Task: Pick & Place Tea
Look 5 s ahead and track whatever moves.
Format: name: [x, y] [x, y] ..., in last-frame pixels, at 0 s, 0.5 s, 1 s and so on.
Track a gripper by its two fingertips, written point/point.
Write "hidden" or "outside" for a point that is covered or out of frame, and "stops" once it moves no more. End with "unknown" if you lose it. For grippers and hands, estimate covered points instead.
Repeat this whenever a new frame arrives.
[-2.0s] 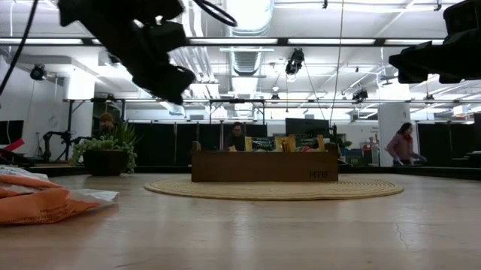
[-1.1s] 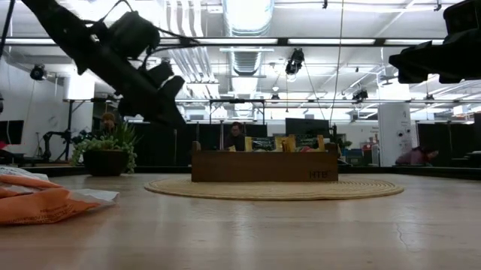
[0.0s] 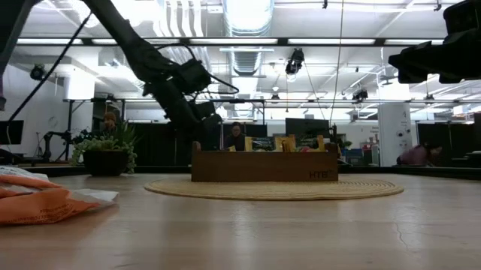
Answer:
robot's left gripper: [207, 158]/[211, 157] [208, 178]/[212, 178] [207, 177]/[208, 177] [213, 156]/[213, 156] [213, 154]/[213, 154] [213, 154]/[213, 154] [212, 154]/[212, 154] [212, 154]/[212, 154] [213, 153]/[213, 153] [220, 152]/[221, 153] [215, 149]/[221, 151]

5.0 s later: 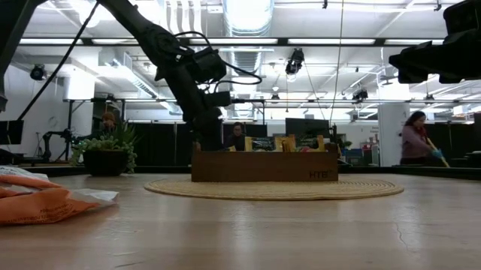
yellow and green tea packet: hidden hidden hidden hidden hidden hidden hidden hidden [215, 148] [228, 109] [246, 104]
robot's left gripper: [215, 149]/[221, 151] [198, 144]/[210, 155] [195, 145]/[208, 156] [194, 144]/[207, 154] [192, 158]/[207, 161] [196, 171]/[212, 174] [197, 178]/[212, 180] [201, 179]/[201, 179] [205, 151]/[205, 151] [219, 113]/[219, 113] [245, 101]/[245, 101]

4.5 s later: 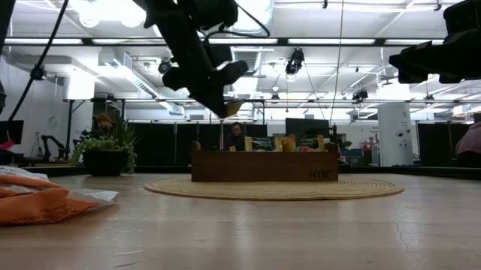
yellow and green tea packet: [228, 109] [246, 104] [264, 98] [256, 100] [262, 103] [252, 98] [239, 82] [229, 66] stops
robot's left gripper: [219, 113]/[219, 113] [245, 101]/[245, 101] [263, 104]/[263, 104] [253, 106]/[253, 106] [257, 110]/[257, 110] [238, 100]/[238, 100] [231, 94]/[231, 94] [216, 71]/[216, 71] [217, 73]/[217, 73] [216, 74]/[216, 74] [210, 72]/[210, 72]
robot's right gripper: [402, 59]/[390, 62] [402, 59]/[390, 62] [402, 59]/[390, 62] [402, 59]/[390, 62] [402, 59]/[391, 62] [402, 59]/[390, 62] [403, 4]/[395, 7] outside [377, 9]/[369, 20] [339, 9]/[336, 31] [272, 29]/[280, 44]

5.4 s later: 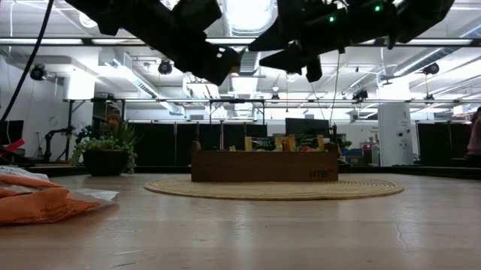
yellow and green tea packet: [232, 62] [234, 57] [237, 56] [243, 59] [262, 73] [265, 81] [264, 80] [262, 69] [258, 50] stops
robot's left gripper: [217, 70]/[217, 70] [223, 68]/[223, 68] [224, 68]/[224, 68] [217, 72]/[224, 75] [199, 49]/[209, 56] [220, 42]/[226, 44] [227, 43]/[230, 43] [231, 40]/[232, 37] [232, 44]/[233, 41] [238, 32]/[237, 28] [238, 27]/[238, 26]
robot's right gripper: [249, 50]/[259, 63] [232, 51]/[242, 63] [238, 60]/[238, 60] [238, 59]/[238, 59] [264, 72]/[264, 73] [273, 93]/[273, 93] [276, 86]/[276, 86] [275, 77]/[275, 77] [270, 61]/[270, 61] [269, 56]/[269, 56] [269, 56]/[269, 56]

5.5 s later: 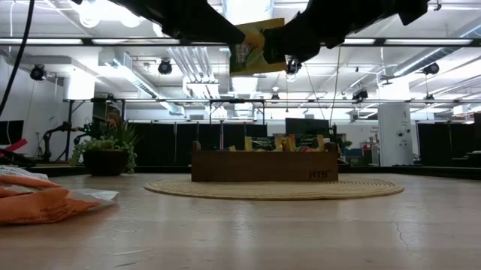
yellow and green tea packet: [258, 48] hidden hidden hidden [242, 0] [244, 0] [249, 36] [256, 97] [262, 146] [262, 146] [262, 150]
robot's left gripper: [238, 29]/[238, 29] outside outside outside outside outside outside outside stops
robot's right gripper: [268, 45]/[263, 50] outside/[280, 5] outside outside outside outside [256, 42]/[256, 42] [256, 119]/[256, 119] [259, 138]/[259, 138] stops

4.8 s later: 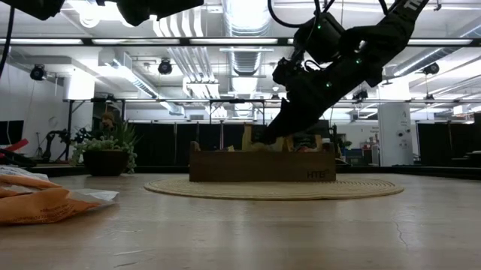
yellow and green tea packet: [218, 160] [218, 160] [218, 160] [218, 160] [218, 160] [218, 160] hidden [218, 142] [227, 109] [253, 136] [256, 146]
robot's left gripper: outside outside [184, 2]/outside [154, 4]/outside stops
robot's right gripper: [260, 141]/[260, 141] [259, 140]/[261, 141] [247, 101]/[251, 108] [226, 115]/[230, 120] [220, 141]/[224, 144] [222, 151]/[226, 153] [221, 151]/[222, 151] [221, 136]/[221, 136] [233, 93]/[233, 93] [260, 133]/[260, 133] [258, 133]/[258, 133]

